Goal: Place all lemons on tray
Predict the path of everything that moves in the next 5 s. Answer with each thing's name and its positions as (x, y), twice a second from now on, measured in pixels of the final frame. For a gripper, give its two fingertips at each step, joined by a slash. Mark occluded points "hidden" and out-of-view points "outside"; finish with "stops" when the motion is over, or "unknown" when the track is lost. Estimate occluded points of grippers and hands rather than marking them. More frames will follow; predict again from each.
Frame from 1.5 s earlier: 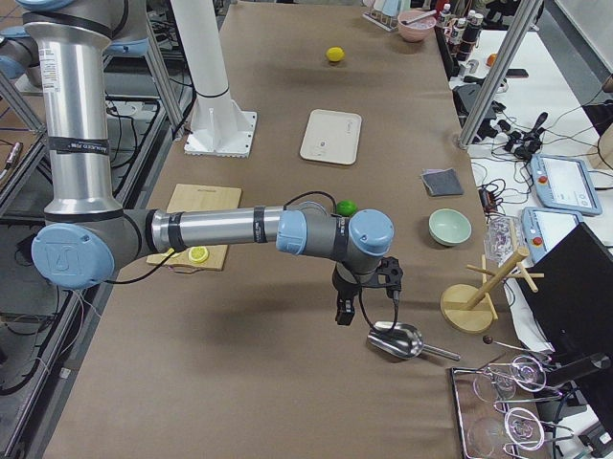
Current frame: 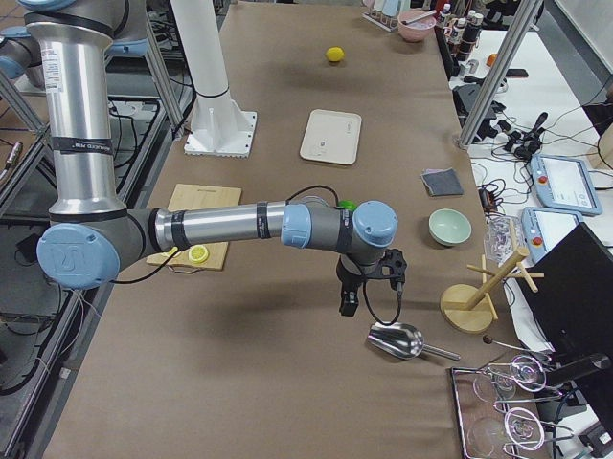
green lemon: (346, 208) (346, 208) (346, 208) (346, 208) (346, 208) (346, 208) (346, 208) (346, 208) (346, 208) (352, 190) (360, 170)
left gripper: outside outside (348, 12)/(348, 9) (348, 18)/(348, 14) (347, 28)/(347, 23) (342, 37)/(342, 32) (338, 46)/(338, 41) (337, 50)/(337, 45) (336, 53)/(336, 47) (335, 57)/(336, 50) (334, 60)/(335, 53)
right gripper: (347, 317)/(348, 307) (357, 291)/(359, 282) (366, 265)/(370, 257) (372, 244)/(376, 236) (370, 232)/(373, 224) (362, 225)/(362, 216) (354, 218)/(351, 209) (352, 215)/(348, 206) (351, 214)/(347, 205) (357, 197)/(353, 187) (364, 176)/(360, 167)

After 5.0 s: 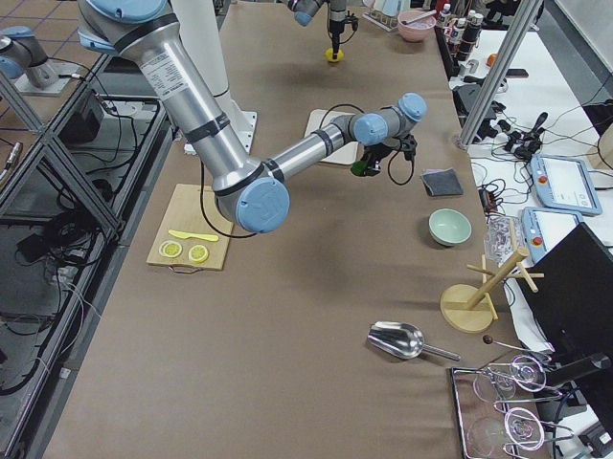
yellow lemon: (334, 54) (345, 46) (355, 37) (360, 35) (352, 50) (343, 66) (328, 87) (327, 105) (327, 122) (327, 125) (328, 127)
green lemon: (360, 168) (354, 160) (348, 151) (344, 144) hidden hidden (346, 145) stops
left gripper: (334, 60)/(335, 54) (346, 51)/(347, 45) (357, 43)/(358, 36) (362, 41)/(363, 34) (354, 56)/(355, 49) (345, 71)/(346, 65) (330, 93)/(331, 85) (330, 111)/(331, 104) (331, 126)/(332, 118) (339, 115)/(340, 108) (344, 94)/(345, 88)
right gripper: (365, 175)/(360, 165) (360, 162)/(355, 154) (355, 150)/(350, 143) (355, 145)/(349, 139) (366, 161)/(361, 155) (377, 176)/(373, 171) (381, 195)/(376, 190) (361, 217)/(358, 211) (343, 240)/(343, 234) (341, 277)/(341, 269) (339, 304)/(340, 295)

